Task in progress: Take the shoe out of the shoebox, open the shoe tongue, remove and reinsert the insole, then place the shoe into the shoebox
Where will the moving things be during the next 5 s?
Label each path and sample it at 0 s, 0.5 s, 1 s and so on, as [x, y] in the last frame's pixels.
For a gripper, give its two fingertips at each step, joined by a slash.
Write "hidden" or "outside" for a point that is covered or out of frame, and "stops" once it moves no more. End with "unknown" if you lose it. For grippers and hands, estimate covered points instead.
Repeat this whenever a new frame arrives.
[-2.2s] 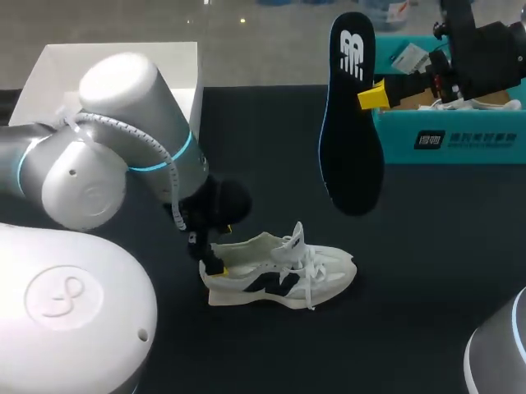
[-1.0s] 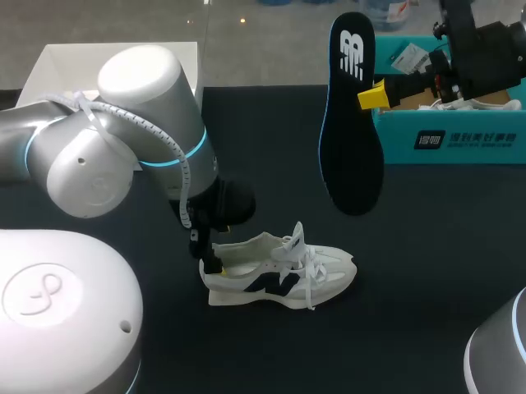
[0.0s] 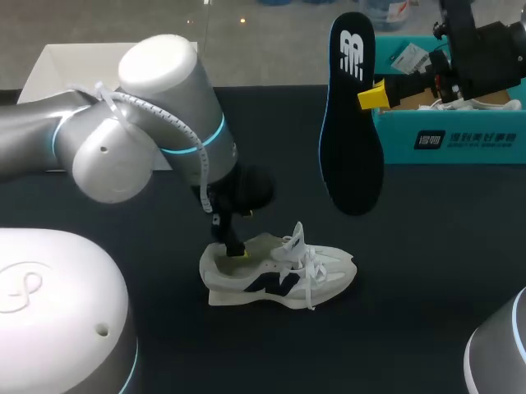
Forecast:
white sneaker: [276, 271] [276, 271] [276, 271] [276, 268] [273, 252] [270, 236] [266, 234] [262, 239] [263, 243] [266, 245] [268, 248]
black and blue insole: [352, 117] [352, 117] [352, 117] [352, 117] [352, 117] [352, 117] [352, 117] [352, 117] [355, 114] [359, 110] [362, 107]
robot's left gripper: [243, 218]/[239, 256] [268, 222]/[267, 257] [268, 240]/[268, 252] [269, 247]/[269, 249] [268, 221]/[268, 222] [267, 211]/[265, 212] [269, 209]/[267, 210] [270, 217]/[268, 217] [275, 229]/[272, 229] [301, 221]/[281, 223] [312, 171]/[273, 184]
robot's right gripper: [360, 102]/[360, 102] [360, 102]/[360, 101] [360, 102]/[360, 101] [360, 102]/[360, 101] [360, 102]/[360, 101] [360, 102]/[360, 101] [360, 102]/[360, 101] [360, 102]/[360, 101] [360, 102]/[360, 101] [360, 102]/[360, 101] [366, 92]/[366, 92]

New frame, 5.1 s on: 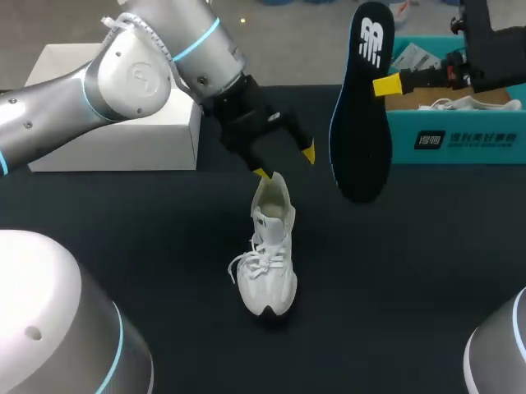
black and blue insole: [363, 106] [382, 80] [388, 62] [385, 54] [368, 58] [353, 66] [343, 76] [337, 80] [330, 80] [318, 84] [308, 86]
robot's left gripper: [312, 163]/[274, 178] [306, 146]/[273, 166] [311, 124]/[281, 151] [314, 90]/[297, 121] [317, 64]/[306, 94] [335, 67]/[326, 95] [336, 71]/[333, 83] [342, 79]/[341, 81] [327, 77]/[326, 80] [313, 79]/[313, 82] [310, 82]/[310, 84]
robot's right gripper: [373, 89]/[373, 89] [397, 63]/[397, 63] [403, 45]/[403, 45] [402, 30]/[402, 30] [382, 40]/[382, 40] [359, 43]/[359, 43] [351, 51]/[351, 52] [348, 55]/[348, 56] [364, 33]/[361, 54] [387, 39]/[382, 70] [387, 44]/[383, 75]

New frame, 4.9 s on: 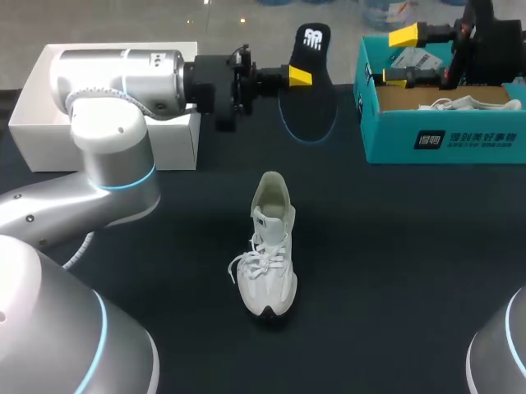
black and blue insole: [309, 86] [303, 87] [298, 88] [298, 87] [299, 86] [297, 86] [294, 83] [292, 76] [290, 68] [290, 67] [293, 74]
robot's left gripper: [311, 81]/[310, 84] [306, 81]/[306, 84] [300, 83]/[300, 86] [301, 82]/[300, 85] [301, 82]/[301, 85] [297, 78]/[297, 82] [294, 80]/[294, 84] [293, 76]/[293, 79] [291, 63]/[291, 65] stops
robot's right gripper: [388, 43]/[383, 74] [380, 65]/[384, 98] [396, 70]/[399, 103] [400, 67]/[401, 99] stops

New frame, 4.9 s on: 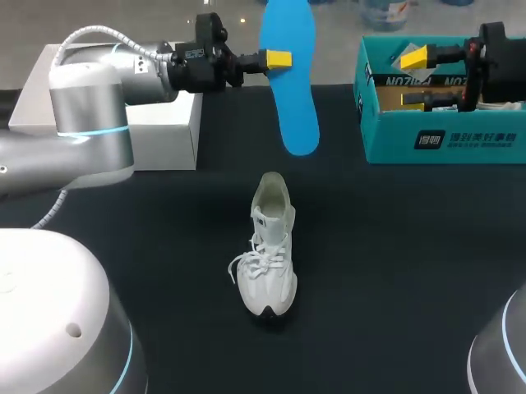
black and blue insole: [292, 72] [298, 82] [306, 90] [308, 92] [308, 93] [308, 96] [306, 97] [306, 98] [306, 97] [302, 97] [297, 96]
robot's left gripper: [291, 61]/[291, 60] [297, 73]/[297, 70] [304, 77]/[304, 73] [309, 79]/[309, 76] [312, 79]/[312, 76] [308, 82]/[308, 79] [307, 83]/[307, 80] [307, 84]/[307, 81] [306, 83]/[306, 80] [303, 83]/[303, 81] [299, 82]/[299, 79]
robot's right gripper: [400, 66]/[401, 98] [398, 66]/[400, 99] [362, 41]/[387, 74] [342, 28]/[378, 58] [309, 28]/[355, 50] [297, 24]/[349, 37] [291, 22]/[346, 30] [284, 26]/[338, 30] [284, 21]/[338, 28] [304, 29]/[352, 47] [333, 29]/[370, 56]

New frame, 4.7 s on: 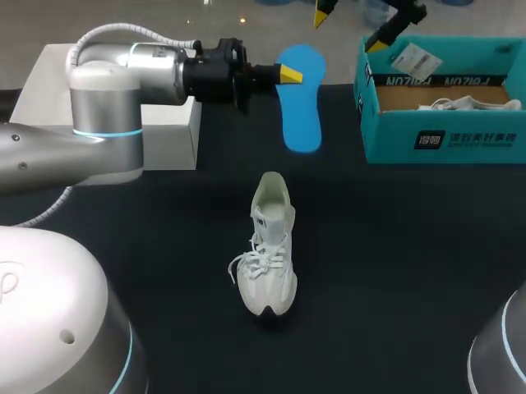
black and blue insole: [300, 97] [295, 95] [292, 93] [292, 93] [292, 91] [291, 80] [288, 71] [284, 64] [282, 57] [283, 62] [286, 71]
robot's left gripper: [301, 83]/[301, 80] [297, 81]/[297, 78] [293, 79]/[293, 77] [294, 78]/[294, 76] [293, 78]/[293, 75] [291, 69]/[291, 67] [289, 65]/[289, 64] [284, 71]/[284, 72] [285, 61]/[285, 64] [287, 66]/[287, 70] [289, 69]/[289, 72]
robot's right gripper: [317, 27]/[362, 49] [340, 28]/[371, 58] [360, 47]/[376, 80] [377, 66]/[372, 101] stops

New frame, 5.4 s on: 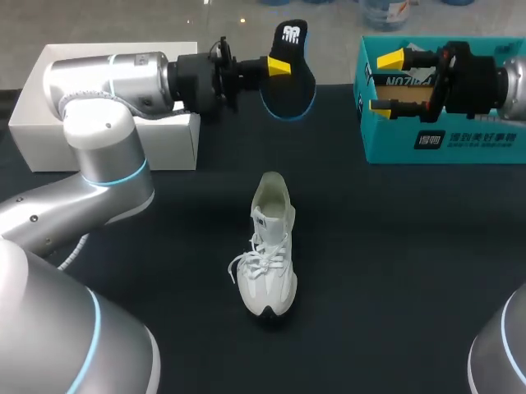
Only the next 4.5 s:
black and blue insole: [288, 72] [294, 77] [310, 77] [321, 73] [321, 70] [324, 67] [323, 57] [321, 47] [320, 38] [315, 32]
robot's left gripper: [290, 70]/[290, 73] [295, 76]/[295, 79] [312, 76]/[312, 78] [321, 70]/[321, 73] [322, 69]/[322, 71] [304, 59]/[304, 81] [260, 56]/[254, 88] [215, 55]/[208, 85] [189, 45]/[181, 73] [185, 42]/[177, 70]
robot's right gripper: [376, 66]/[370, 103] [369, 65]/[366, 100] [339, 58]/[339, 94] [327, 65]/[328, 84] [324, 76]/[324, 79] [330, 74]/[330, 75] [336, 71]/[336, 73] [336, 57]/[336, 59] [324, 39]/[325, 40] [318, 37]/[319, 38]

